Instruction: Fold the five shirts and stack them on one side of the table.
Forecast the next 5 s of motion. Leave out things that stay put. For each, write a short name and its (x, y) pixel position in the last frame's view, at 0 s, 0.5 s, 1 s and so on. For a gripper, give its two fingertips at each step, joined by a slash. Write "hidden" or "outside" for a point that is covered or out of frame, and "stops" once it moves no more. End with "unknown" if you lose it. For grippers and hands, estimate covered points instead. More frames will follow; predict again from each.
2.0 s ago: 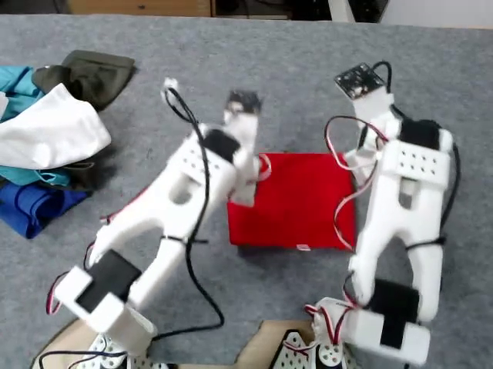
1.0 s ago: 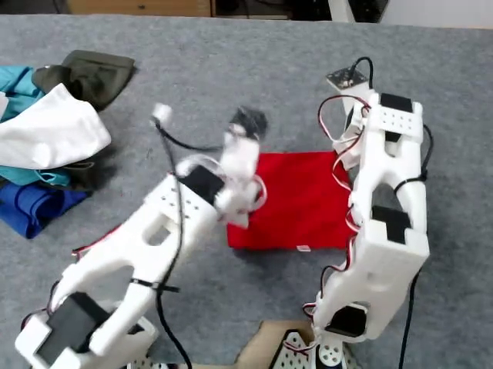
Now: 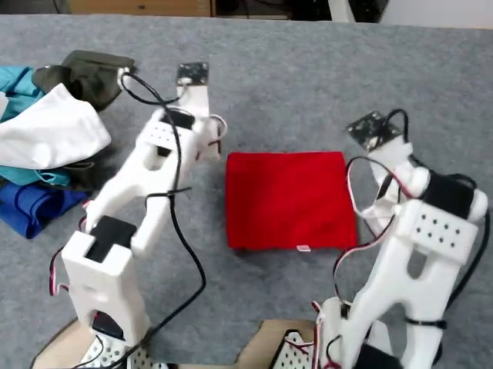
red shirt: (290, 201) (290, 201) (290, 201) (289, 200) (288, 199) (287, 198) (348, 230) (410, 269) (461, 326) stops
left gripper: (206, 154)/(214, 155) (122, 123)/(132, 123) (132, 188)/(142, 188) (132, 188)/(142, 188) (132, 188)/(142, 188) (132, 188)/(142, 188) (132, 188)/(142, 188) (132, 188)/(142, 188) (132, 188)/(142, 188) (115, 187)/(125, 187) (108, 187)/(117, 185)
right gripper: (371, 223)/(379, 219) (390, 229)/(399, 228) (324, 211)/(347, 219) (321, 213)/(339, 219) (319, 214)/(332, 219) (317, 216)/(325, 218) (389, 250)/(395, 254) (456, 294)/(460, 300) (491, 364)/(491, 367) (491, 346)/(491, 360) (465, 297)/(468, 313)

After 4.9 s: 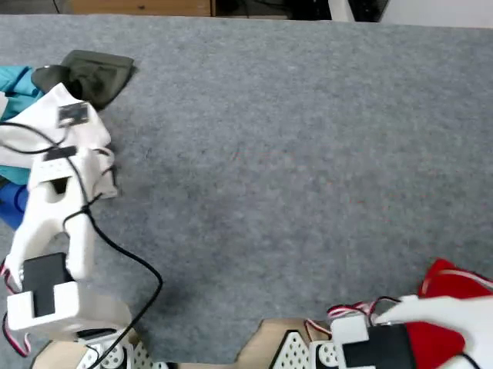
red shirt: (465, 327) (465, 327) (468, 327) (477, 331) stops
white printed shirt: (42, 132) (42, 132) (45, 137) (50, 145) (51, 146) (49, 146) (55, 139) (129, 160) (223, 206) (222, 206) (228, 207)
gray felt mat: (246, 192) (246, 192) (249, 194) (254, 199) stops
left gripper: (102, 187)/(111, 185) (131, 186)/(140, 186) (136, 213)/(145, 214) (139, 205)/(148, 205) (62, 160)/(88, 162) (6, 151)/(28, 151) (16, 134)/(24, 132) (110, 131)/(120, 132) (198, 178)/(220, 192) (112, 188)/(132, 194) (75, 208)/(85, 202)
right gripper: (491, 332)/(491, 352) (353, 158)/(370, 158) (337, 186)/(347, 185) (358, 180)/(368, 179) (334, 141)/(345, 139) (297, 126)/(307, 123) (282, 129)/(291, 125) (317, 141)/(326, 138) (349, 159)/(358, 156) (277, 169)/(290, 165) (253, 182)/(265, 177)

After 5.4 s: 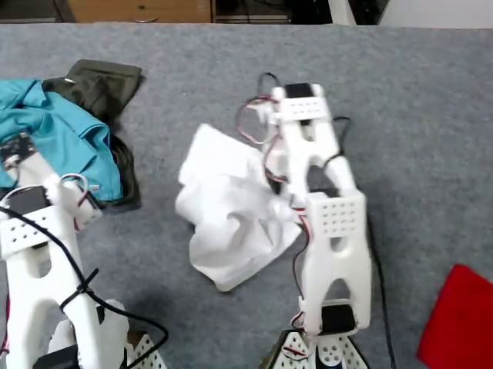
white printed shirt: (237, 208) (279, 226) (279, 228) (279, 228) (279, 228) (279, 228) (279, 228) (279, 227) (279, 226) (277, 196) (287, 158)
left gripper: (86, 209)/(96, 204) (129, 200)/(139, 194) (147, 188)/(156, 183) (163, 191)/(173, 187) (163, 191)/(173, 187) (163, 191)/(173, 187) (163, 191)/(173, 187) (163, 191)/(173, 187) (163, 191)/(173, 187) (163, 191)/(173, 187) (157, 189)/(166, 184)
right gripper: (275, 189)/(283, 186) (335, 234)/(343, 231) (327, 189)/(344, 183) (288, 150)/(304, 144) (281, 152)/(296, 148) (277, 157)/(292, 153) (276, 162)/(287, 159) (276, 160)/(284, 158) (275, 150)/(282, 148) (279, 65)/(288, 63) (308, 7)/(320, 7)

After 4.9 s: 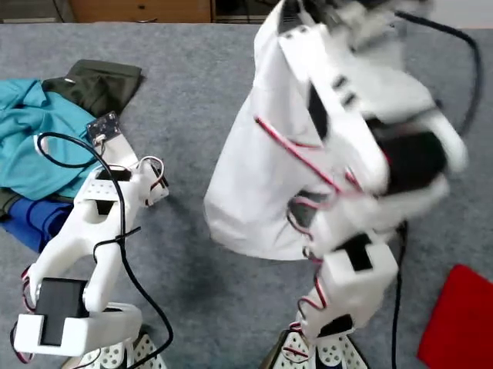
white printed shirt: (281, 158) (308, 158) (289, 211) (295, 227) (315, 234) stops
left gripper: (157, 189)/(166, 184) (157, 189)/(166, 184) (161, 155)/(170, 151) (203, 198)/(217, 196) (217, 207)/(228, 208) (208, 192)/(216, 191) (241, 174)/(261, 174) (263, 192)/(283, 195) (267, 198)/(283, 201) (268, 201)/(280, 202) (264, 199)/(272, 199)
right gripper: (288, 0)/(299, 0) (390, 35)/(404, 34) (350, 200)/(361, 195) (374, 243)/(384, 240) (433, 253)/(440, 257) (450, 259)/(456, 264) (448, 262)/(454, 268) stops

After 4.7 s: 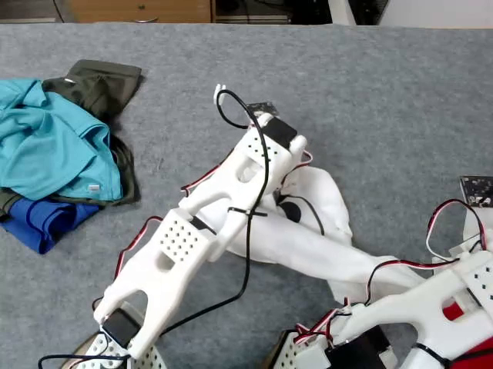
white printed shirt: (317, 234) (317, 233) (317, 233) (316, 233) (315, 232) (312, 224) (300, 180) (288, 137) (275, 158) (276, 182) (287, 162)
left gripper: (268, 201)/(279, 202) (263, 198)/(270, 198) (263, 198)/(270, 198) (257, 198)/(264, 199) (251, 199)/(258, 199) (231, 189)/(239, 189) (159, 139)/(169, 137) (87, 90)/(100, 85) (20, 99)/(30, 94) (37, 107)/(45, 103) (92, 71)/(101, 68)
right gripper: (447, 263)/(453, 268) (447, 263)/(453, 268) (447, 263)/(453, 268) (446, 262)/(452, 268) (445, 262)/(451, 267) (448, 243)/(454, 248) (465, 153)/(469, 156) (483, 62)/(484, 64) (491, 35)/(491, 38) (464, 45)/(468, 47) (422, 25)/(430, 26)

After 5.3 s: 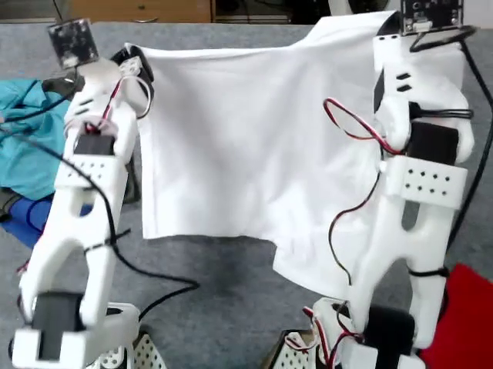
white printed shirt: (293, 150) (289, 173) (291, 175) (297, 150) (290, 168) (281, 188) (274, 205) (276, 212) (273, 214) (270, 216) (267, 217)
left gripper: (125, 49)/(135, 47) (142, 95)/(150, 95) (139, 109)/(147, 108) (132, 78)/(142, 77) (137, 110)/(147, 109) (142, 171)/(151, 171) (145, 221)/(154, 222) (145, 230)/(154, 231) (142, 236)/(154, 237) (134, 228)/(153, 229) (130, 189)/(152, 191)
right gripper: (396, 14)/(407, 13) (376, 74)/(387, 72) (404, 86)/(414, 83) (382, 12)/(393, 9) (378, 70)/(388, 68) (374, 155)/(383, 151) (370, 231)/(378, 226) (362, 261)/(370, 257) (354, 272)/(365, 266) (348, 275)/(364, 265) (354, 252)/(372, 241)

